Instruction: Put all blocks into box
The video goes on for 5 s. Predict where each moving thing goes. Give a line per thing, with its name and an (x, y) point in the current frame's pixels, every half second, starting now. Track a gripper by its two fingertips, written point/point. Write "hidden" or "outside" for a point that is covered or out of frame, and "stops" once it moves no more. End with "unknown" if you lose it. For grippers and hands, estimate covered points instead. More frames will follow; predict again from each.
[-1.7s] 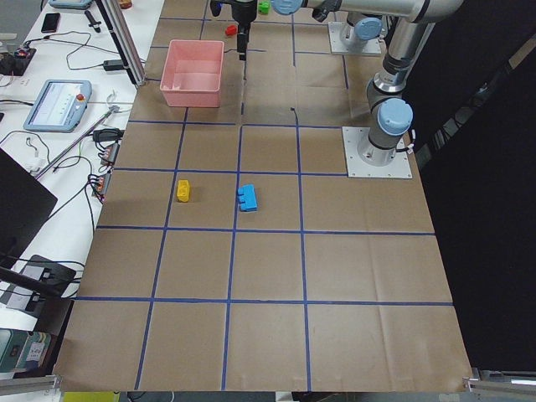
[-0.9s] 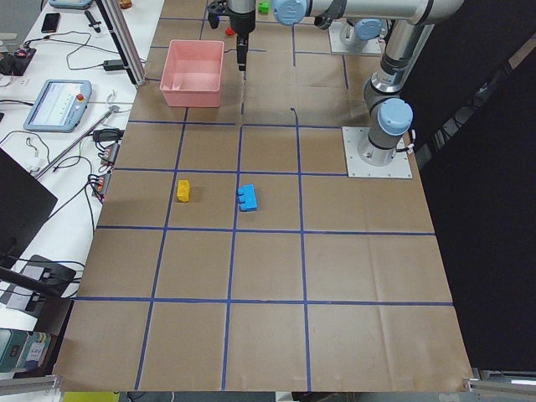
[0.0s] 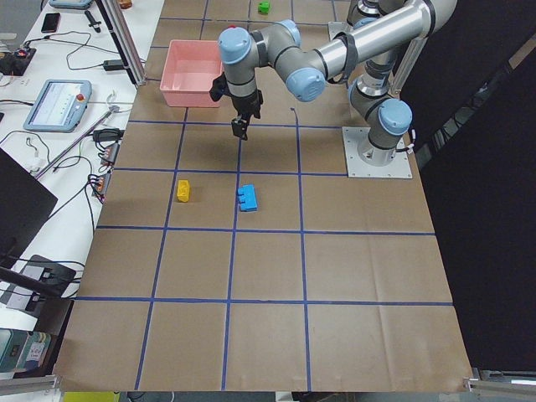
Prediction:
blue block: (247, 198) (247, 198) (247, 198) (247, 198) (247, 198) (247, 198) (247, 197) (246, 195) (234, 166) (221, 138) (208, 106)
robot's left gripper: (245, 140)/(257, 120) (233, 176)/(254, 162) (232, 193)/(254, 183) (238, 196)/(260, 188) (237, 199)/(259, 192) (238, 200)/(259, 193) (240, 199)/(255, 194) (243, 194)/(244, 194) (237, 183)/(238, 182) (219, 139)/(221, 139) (210, 94)/(211, 94)
robot's right gripper: outside outside outside outside outside (261, 0)/outside (261, 8)/(264, 0) (262, 10)/(265, 2) (263, 11)/(266, 5) (263, 9)/(265, 3) outside

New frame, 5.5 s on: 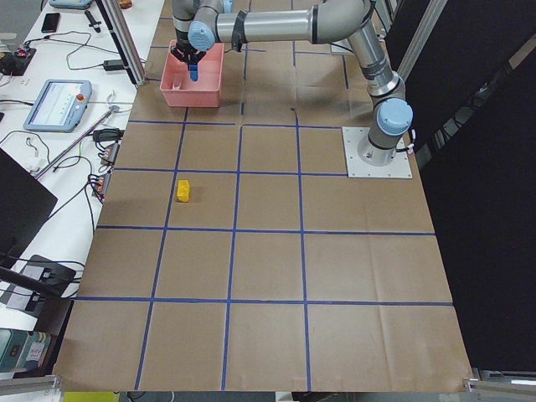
blue block: (193, 71) (198, 76) (203, 82) stops
yellow block: (183, 190) (183, 190) (183, 190) (183, 190) (183, 190) (183, 190) (182, 190) (181, 191) (183, 163) (186, 125) (190, 87)
green block: hidden hidden hidden hidden (206, 35) (205, 55) (205, 65) stops
robot's left gripper: (191, 70)/(193, 70) (190, 70)/(192, 70) (174, 81)/(192, 80) (164, 124)/(188, 115) (169, 168)/(193, 160) (167, 184)/(192, 181) (171, 192)/(194, 189) (177, 192)/(192, 191) (176, 171)/(185, 170) (178, 117)/(187, 117) (186, 83)/(195, 82)
robot's right gripper: outside outside outside (215, 6)/outside (203, 44)/(205, 36) (203, 60)/(206, 51) (201, 49)/(204, 37) (205, 22)/(208, 10) (219, 6)/outside (224, 15)/(218, 7) (228, 32)/(221, 23)

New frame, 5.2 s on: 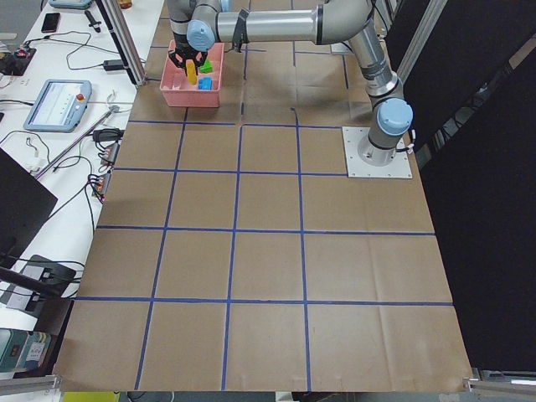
yellow block: (191, 72) (196, 70) (188, 78) (179, 86) stops
red block: hidden hidden hidden (229, 27) (219, 25) (207, 24) (200, 37) (194, 57) (180, 70) (176, 75) (176, 75)
robot's left gripper: (189, 76)/(197, 75) (194, 74)/(201, 73) (194, 73)/(210, 70) (203, 63)/(223, 55) (222, 59)/(238, 46) (243, 64)/(251, 48) (248, 62)/(251, 46) stops
robot's right gripper: (230, 35)/(224, 26) (236, 39)/(230, 31) (233, 35)/(230, 31) (231, 33)/(229, 29) (219, 13)/(218, 10) (205, 12)/(206, 8) (199, 41)/(200, 38) (199, 56)/(202, 49) (199, 46)/(203, 36) (213, 15)/(216, 4) outside

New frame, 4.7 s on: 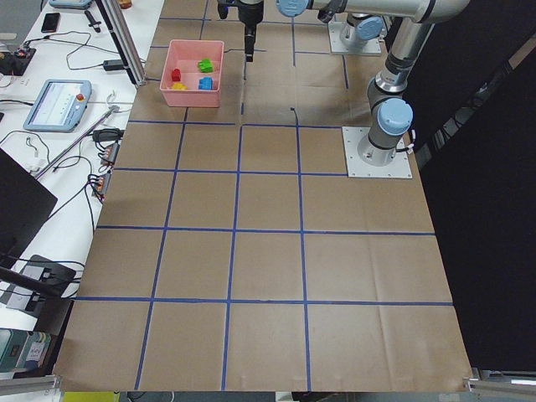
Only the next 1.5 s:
robot's right gripper: (222, 5)/outside outside outside outside

